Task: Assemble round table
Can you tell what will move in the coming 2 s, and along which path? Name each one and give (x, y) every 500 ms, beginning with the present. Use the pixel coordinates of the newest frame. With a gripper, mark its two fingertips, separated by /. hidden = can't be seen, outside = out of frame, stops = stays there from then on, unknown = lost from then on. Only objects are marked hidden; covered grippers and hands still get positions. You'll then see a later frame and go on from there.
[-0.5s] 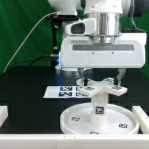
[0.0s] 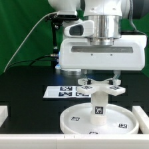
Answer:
gripper: (89, 87)/(111, 88) (92, 87)/(109, 88) (94, 85)/(106, 89) (99, 85)/(103, 89) (103, 85)/(98, 89)

